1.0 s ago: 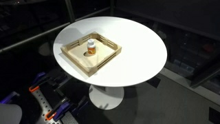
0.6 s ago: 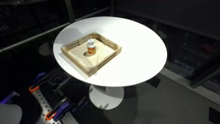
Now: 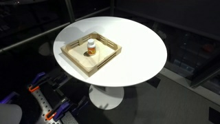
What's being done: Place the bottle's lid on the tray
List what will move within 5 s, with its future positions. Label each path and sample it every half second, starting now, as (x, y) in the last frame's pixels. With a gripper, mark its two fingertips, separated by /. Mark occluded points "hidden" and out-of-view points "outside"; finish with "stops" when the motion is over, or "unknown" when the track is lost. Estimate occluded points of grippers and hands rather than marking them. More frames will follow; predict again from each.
gripper: (37, 1)/outside (61, 4)/outside (80, 15)/(67, 9) (87, 23)/(75, 18) (90, 28)/(78, 23) (95, 38)/(85, 32) (96, 43)/(87, 38) (96, 44)/(86, 38) (95, 43)/(85, 38) (95, 42)/(88, 39) (96, 42)/(90, 39)

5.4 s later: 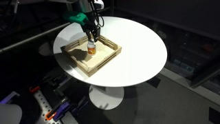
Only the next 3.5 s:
white bottle lid: (91, 41) (92, 41) (91, 41) (92, 36) (97, 37) (103, 44) (106, 57) (105, 59)
gripper: (96, 42)/(90, 39) (95, 42)/(90, 40) (94, 42)/(90, 40) (94, 37)/(90, 35) (100, 37)/(96, 35) (106, 45)/(102, 42) (109, 49)/(103, 46) (108, 42)/(99, 38)

